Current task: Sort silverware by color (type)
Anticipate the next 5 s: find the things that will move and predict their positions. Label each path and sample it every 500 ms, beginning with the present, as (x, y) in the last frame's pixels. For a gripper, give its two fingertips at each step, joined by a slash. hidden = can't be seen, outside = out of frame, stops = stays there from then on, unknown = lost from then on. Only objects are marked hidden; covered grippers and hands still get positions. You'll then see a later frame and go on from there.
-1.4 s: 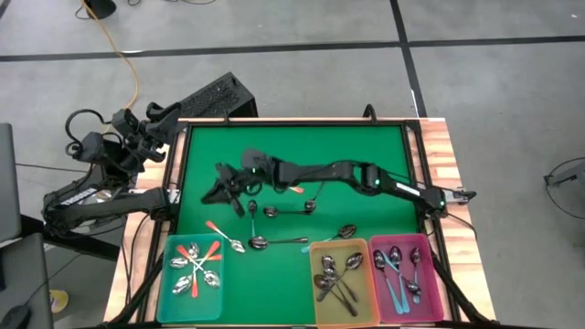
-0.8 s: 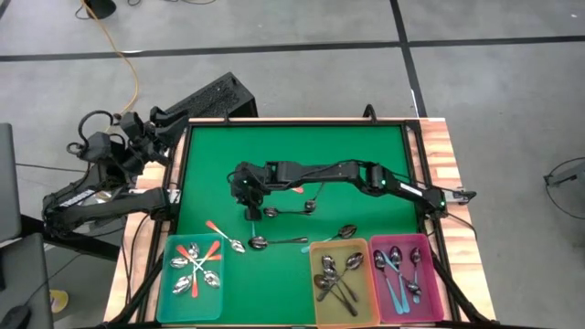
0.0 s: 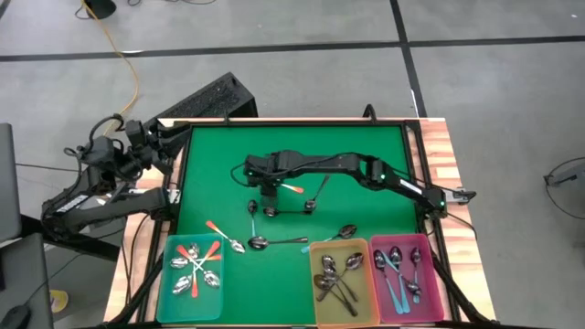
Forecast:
orange-handled spoon: (280, 184) (279, 183) (279, 183) (275, 184) (256, 190) (232, 198) (210, 242) (208, 246) stops
robot's left gripper: (190, 125)/(192, 130) (190, 125)/(192, 130) (191, 125)/(192, 130) (192, 126)/(193, 131) (191, 126)/(192, 131) (189, 124)/(190, 128) (184, 119)/(184, 124) (181, 116)/(180, 120) (179, 114)/(180, 118) (178, 113)/(179, 117) (176, 111)/(176, 115)
robot's right gripper: (266, 191)/(268, 181) (278, 185)/(279, 176) (277, 189)/(279, 182) (274, 185)/(274, 185) (253, 189)/(253, 189) (228, 199)/(228, 199) (204, 233)/(204, 233) (201, 253)/(201, 253) (202, 247)/(202, 247) stops

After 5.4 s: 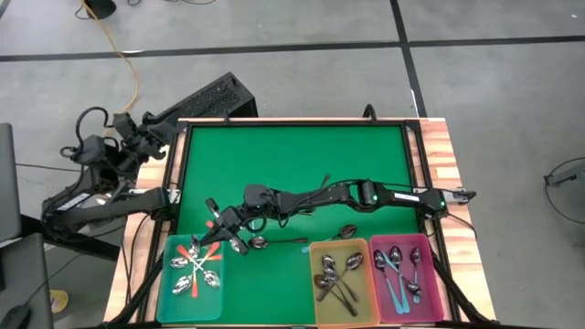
orange-handled spoon: (207, 249) (205, 250) (204, 250) (203, 248) (199, 255) (194, 265) stops
robot's left gripper: (178, 108)/(179, 112) (182, 109)/(182, 112) (182, 109)/(182, 112) (183, 109)/(183, 112) (183, 108)/(183, 112) (185, 112)/(184, 116) (192, 118)/(193, 124) (194, 120)/(195, 126) (195, 123)/(196, 129) (198, 127)/(199, 134) (202, 135)/(203, 141)
robot's right gripper: (201, 244)/(201, 244) (199, 241)/(199, 241) (203, 246)/(203, 246) (204, 243)/(204, 243) (203, 242)/(200, 235) (197, 216)/(195, 206) (246, 167)/(247, 158) (270, 167)/(272, 160) (287, 175)/(289, 167) (311, 171)/(314, 162) (305, 190)/(306, 181)

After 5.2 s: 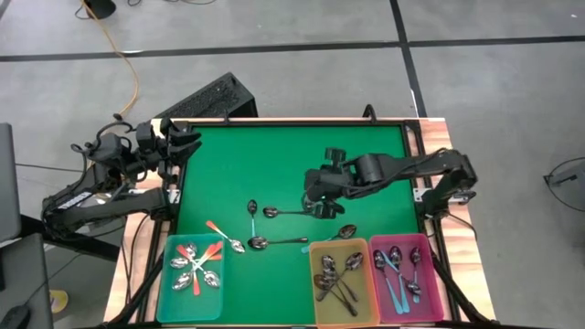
robot's right gripper: (315, 186)/(317, 177) (294, 188)/(295, 180) (296, 201)/(297, 194) (289, 207)/(290, 198) (288, 210)/(289, 199) (287, 216)/(288, 205) (287, 218)/(289, 208) (289, 211)/(290, 210) (288, 207)/(288, 206) (283, 184)/(283, 184) (286, 185)/(286, 184)

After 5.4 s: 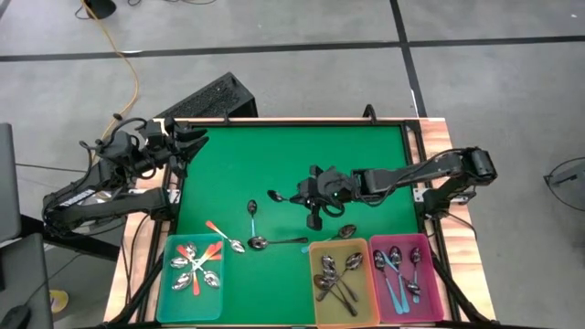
black spoon: (288, 200) (295, 228) (314, 248) (339, 258) (338, 261) (336, 267) (335, 269) (338, 270) (347, 271) stops
robot's right gripper: (290, 201)/(290, 201) (299, 230)/(299, 230) (311, 248)/(311, 248) (345, 261)/(346, 261) (339, 264)/(339, 264) (340, 272)/(341, 271) (340, 270)/(341, 269) (338, 272)/(339, 271) (338, 280)/(341, 275) (333, 272)/(336, 265) (322, 258)/(323, 251)

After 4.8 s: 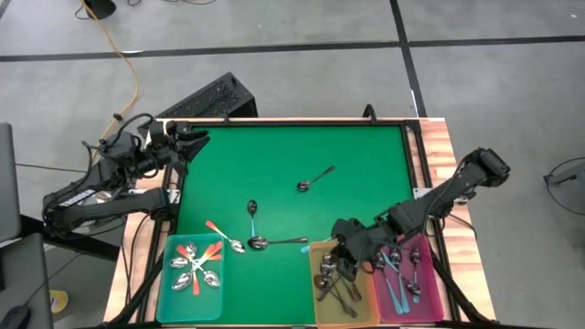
robot's left gripper: (209, 132)/(210, 137) (208, 130)/(209, 134) (204, 123)/(205, 128) (216, 122)/(218, 127) (218, 119)/(219, 124) (229, 125)/(230, 129) (229, 126)/(231, 130) (229, 128)/(232, 133) (224, 125)/(226, 131) (220, 135)/(221, 142) (216, 131)/(217, 137)
robot's right gripper: (329, 262)/(332, 255) (304, 236)/(305, 228) (284, 185)/(286, 177) (279, 169)/(282, 162) (276, 171)/(278, 165) (273, 174)/(276, 167) (273, 176)/(276, 169) (272, 181)/(274, 175) stops

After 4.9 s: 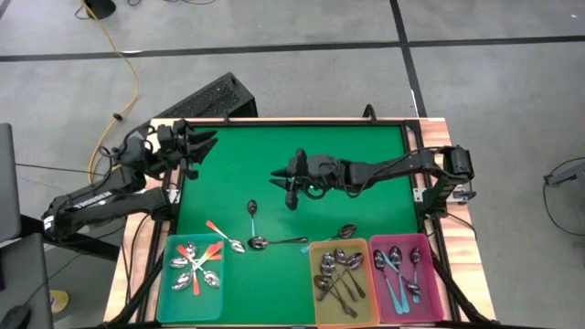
robot's left gripper: (216, 132)/(217, 138) (217, 131)/(219, 138) (223, 131)/(226, 139) (222, 129)/(224, 138) (223, 130)/(225, 138) (222, 128)/(224, 136) (222, 127)/(225, 135) (223, 128)/(225, 136) (230, 143)/(233, 152) (235, 158)/(235, 168) (239, 161)/(240, 171)
robot's right gripper: (269, 181)/(271, 174) (268, 179)/(270, 172) (268, 177)/(270, 167) (265, 175)/(267, 164) (264, 172)/(266, 162) (257, 155)/(259, 144) (254, 155)/(257, 144) (255, 158)/(258, 146) (281, 189)/(283, 178) (284, 192)/(287, 183) (290, 190)/(293, 180)

